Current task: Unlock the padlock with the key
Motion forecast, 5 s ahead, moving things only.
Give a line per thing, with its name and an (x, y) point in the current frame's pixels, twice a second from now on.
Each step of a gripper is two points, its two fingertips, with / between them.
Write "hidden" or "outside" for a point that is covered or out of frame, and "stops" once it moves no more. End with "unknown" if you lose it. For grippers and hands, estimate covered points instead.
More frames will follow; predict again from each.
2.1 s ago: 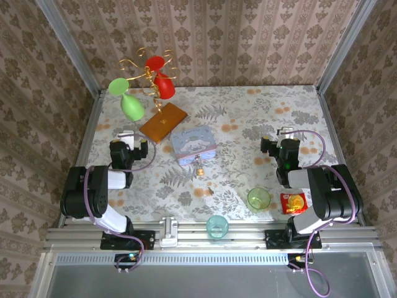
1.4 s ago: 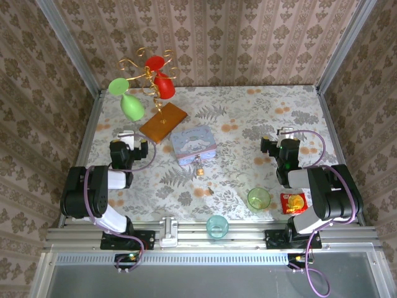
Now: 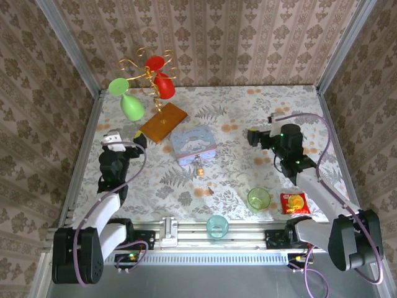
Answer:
small metal key: (211, 191) hidden hidden hidden hidden hidden hidden (210, 178) (209, 177) (207, 177) (206, 175)
robot's left gripper: (117, 135)/(139, 132) (155, 141)/(169, 141) (176, 166)/(190, 168) (174, 167)/(189, 168) (174, 168)/(189, 169) (174, 169)/(189, 170) (176, 169)/(189, 170) (193, 170)/(200, 170) (202, 168)/(208, 168) (205, 170)/(208, 170) (207, 170)/(207, 170)
robot's right gripper: (251, 129)/(273, 126) (210, 166)/(225, 156) (209, 187)/(217, 181) (211, 192)/(217, 188) (211, 192)/(217, 189) (210, 190)/(210, 189) (211, 188)/(211, 188) (211, 181)/(212, 180) (211, 180)/(211, 180) (207, 180)/(208, 180) (207, 180)/(208, 179)

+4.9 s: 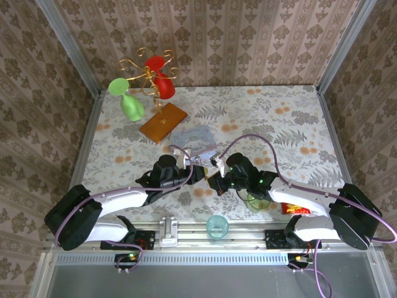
small metal key: (207, 177) (204, 168) (202, 162) stops
robot's left gripper: (207, 170)/(207, 170) (207, 163)/(207, 163) (201, 155)/(201, 155) (201, 153)/(201, 153) (199, 152)/(199, 152) (199, 151)/(199, 151) (199, 150)/(199, 150) (199, 150)/(199, 150) (199, 150)/(199, 150) (199, 150)/(199, 150) (189, 151)/(197, 155)
robot's right gripper: (207, 180)/(208, 180) (205, 175)/(214, 168) (204, 167)/(207, 161) (202, 162)/(203, 158) (202, 159)/(202, 157) (200, 161)/(200, 158) stops

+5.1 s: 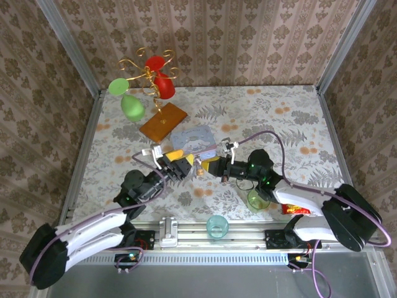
small metal key: (200, 161) (216, 166) (220, 166) (221, 169) (223, 169) (224, 170) (223, 172) (221, 174) stops
robot's left gripper: (183, 151)/(192, 155) (185, 164)/(200, 164) (195, 163)/(206, 163) (195, 164)/(203, 164) (198, 164)/(202, 164) (200, 165)/(202, 165) (200, 165)/(201, 165) (196, 167)/(199, 167) (191, 166)/(199, 166) (195, 167)/(202, 167) (197, 169)/(202, 169)
robot's right gripper: (202, 163)/(203, 163) (219, 168)/(219, 168) (222, 169)/(222, 169) (224, 171)/(224, 171) (225, 170)/(225, 170) (226, 172)/(226, 171) (225, 174)/(226, 174) (222, 175)/(222, 175) stops

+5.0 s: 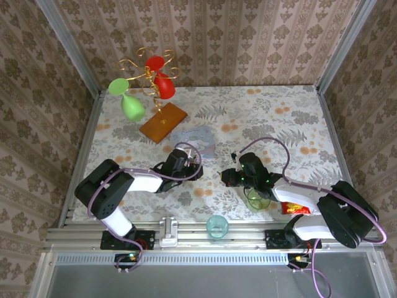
small metal key: (220, 174) (219, 174) (216, 175) (208, 175) (201, 173) (199, 171) (199, 170) (199, 170) (199, 168) (200, 167) (201, 165)
robot's left gripper: (197, 169)/(202, 169) (199, 170)/(202, 169) (197, 168)/(199, 167) (196, 165)/(197, 164) (195, 163)/(196, 162) stops
robot's right gripper: (221, 175)/(222, 175) (222, 176)/(222, 176) (219, 176)/(219, 176) (208, 177)/(209, 177) (203, 175)/(203, 175) (203, 173)/(203, 174) (202, 173)/(202, 173) (202, 171)/(202, 171) stops

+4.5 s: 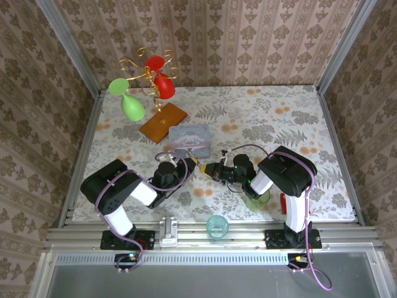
small metal key: (200, 167) (201, 165) (202, 163) (203, 161) (204, 162) (205, 164) (205, 164) (205, 163) (207, 163) (208, 162) (209, 161)
brass padlock: (194, 160) (195, 157) (196, 154) (197, 152) (198, 154) (199, 156) (200, 158) (199, 156) (201, 155) (203, 155) (204, 155)
robot's left gripper: (195, 161)/(196, 160) (197, 161)/(197, 161) (197, 159)/(198, 158) (200, 155)/(200, 154) (202, 158)/(203, 157) (200, 158)/(201, 157) (202, 160)/(203, 159) (200, 159)/(201, 158) (203, 158)/(203, 157) (204, 158)/(205, 157) (207, 157)/(207, 156)
robot's right gripper: (202, 168)/(202, 169) (203, 169)/(203, 169) (204, 166)/(204, 166) (207, 162)/(207, 162) (209, 165)/(210, 165) (207, 165)/(207, 165) (208, 166)/(208, 166) (206, 165)/(206, 165) (210, 164)/(210, 164) (210, 163)/(210, 163) (211, 160)/(211, 161)

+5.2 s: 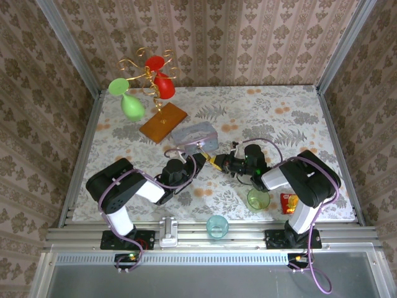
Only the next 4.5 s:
robot's left gripper: (207, 156)/(207, 156) (208, 162)/(208, 161) (208, 165)/(209, 164) (207, 163)/(207, 162) (208, 165)/(212, 160) (207, 163)/(210, 160) stops
robot's right gripper: (211, 160)/(211, 161) (212, 166)/(213, 166) (213, 168)/(213, 169) (212, 167)/(212, 167) (212, 166)/(213, 166) (211, 166)/(211, 166) (211, 166)/(211, 166) (211, 165)/(213, 167) (212, 158)/(219, 158) (211, 177)/(219, 171)

